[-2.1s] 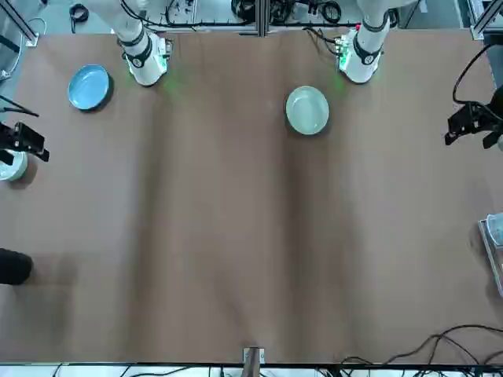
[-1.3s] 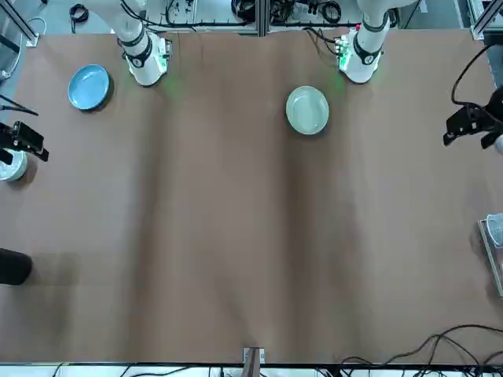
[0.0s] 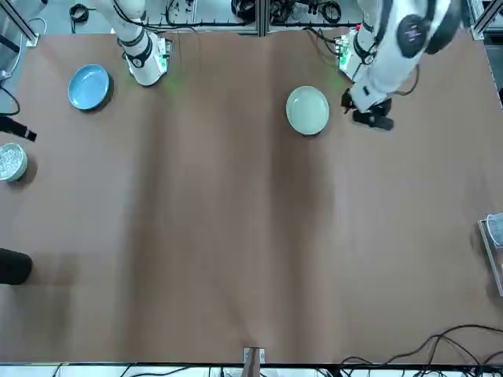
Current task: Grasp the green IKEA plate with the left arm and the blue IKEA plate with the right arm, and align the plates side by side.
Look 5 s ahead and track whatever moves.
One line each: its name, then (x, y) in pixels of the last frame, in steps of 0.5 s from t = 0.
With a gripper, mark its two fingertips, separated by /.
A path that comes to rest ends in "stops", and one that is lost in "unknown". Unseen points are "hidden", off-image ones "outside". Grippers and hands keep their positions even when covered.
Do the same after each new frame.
blue plate: (89, 87) (89, 87) (89, 87) (89, 87) (89, 87) (89, 97) (91, 107) (97, 119) (107, 131) (117, 144) (129, 153)
green plate: (307, 110) (307, 110) (307, 110) (307, 110) (307, 110) (303, 115) (300, 120) (297, 124) (295, 128) (293, 132) (291, 137)
left gripper: (34, 141)/(36, 135) (55, 127)/(57, 121) (77, 112)/(79, 108) (87, 108)/(90, 104) (91, 106)/(94, 101) (95, 115)/(97, 111) (101, 126)/(104, 122) (113, 139)/(115, 134) (125, 148)/(127, 143) (136, 158)/(139, 152) (148, 165)/(151, 160)
right gripper: (346, 113)/(343, 105) (323, 124)/(320, 115) (299, 135)/(296, 126) (296, 132)/(294, 124) (292, 128)/(292, 123) (289, 134)/(288, 129) (286, 140)/(285, 135) (283, 145)/(282, 140) (281, 149)/(280, 144) (280, 154)/(279, 149) (279, 159)/(278, 154)

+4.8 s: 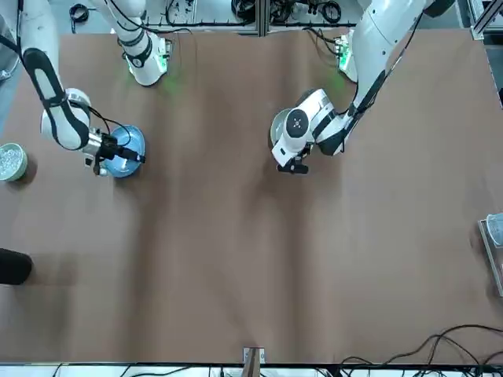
blue plate: (123, 151) (136, 157) (149, 162) (165, 168) (179, 181) (189, 186) (197, 189) (203, 192) (207, 194) (211, 195) (214, 196)
green plate: (292, 134) (291, 140) (289, 146) (289, 155) (288, 162) (284, 169) (279, 177) (275, 186) (273, 193) stops
left gripper: (143, 163)/(145, 158) (157, 169)/(159, 163) (170, 174)/(173, 169) (184, 185)/(186, 180) (199, 194)/(202, 189) (209, 202)/(211, 196) (216, 208)/(219, 202) (223, 209)/(226, 204) (228, 211)/(231, 205) (232, 213)/(235, 207) (235, 214)/(238, 208)
right gripper: (279, 156)/(278, 152) (278, 163)/(278, 158) (278, 169)/(277, 164) (277, 179)/(277, 174) (276, 186)/(275, 181) (271, 192)/(270, 188) (265, 199)/(264, 194) (259, 206)/(258, 201) (255, 210)/(254, 205) stops

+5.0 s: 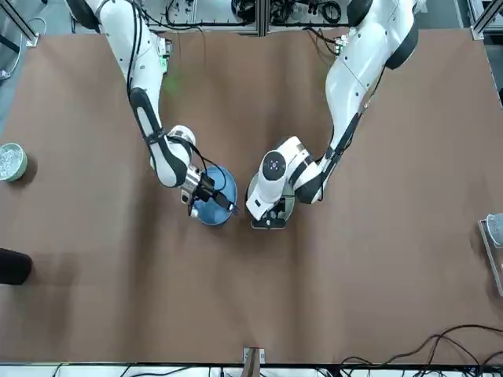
blue plate: (214, 196) (220, 199) (221, 198) (222, 198) (223, 198) (223, 199) stops
left gripper: (235, 214)/(238, 208) (240, 212)/(244, 207) (241, 213)/(244, 208) (242, 214)/(245, 209) (242, 216)/(245, 210) (243, 217)/(246, 212) (243, 219)/(246, 214) (242, 221)/(246, 215) (242, 222)/(245, 217) (239, 224)/(244, 219) (234, 227)/(240, 222)

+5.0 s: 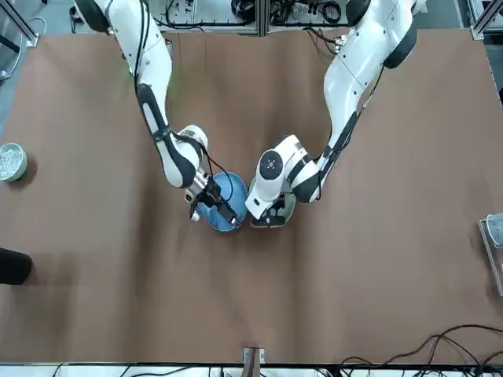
left gripper: (234, 227)/(240, 222) (220, 234)/(229, 229) (206, 240)/(218, 235) (187, 245)/(202, 238) (149, 238)/(168, 225) (112, 232)/(134, 213) (59, 202)/(90, 189) (23, 175)/(58, 171) (5, 168)/(41, 166) (16, 165)/(52, 162) (19, 162)/(55, 159)
right gripper: (253, 212)/(252, 207) (254, 214)/(253, 209) (254, 216)/(253, 211) (255, 218)/(254, 213) (255, 220)/(254, 215) (255, 222)/(255, 216) (255, 224)/(253, 217) (255, 226)/(252, 218) (262, 219)/(260, 209) (292, 210)/(289, 198) (342, 195)/(339, 182)

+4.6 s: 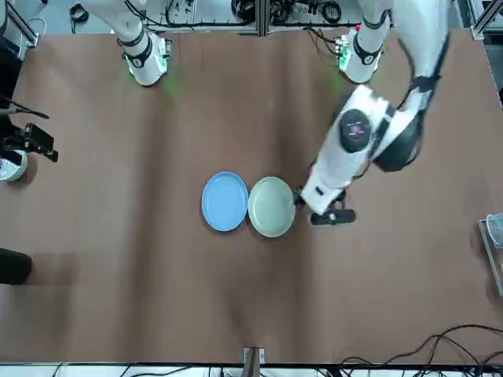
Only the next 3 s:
right gripper: (299, 208)/(296, 196) (353, 192)/(350, 178) (406, 175)/(404, 159) (429, 167)/(427, 159) (427, 150)/(424, 141) (429, 156)/(427, 147) (431, 154)/(429, 145)

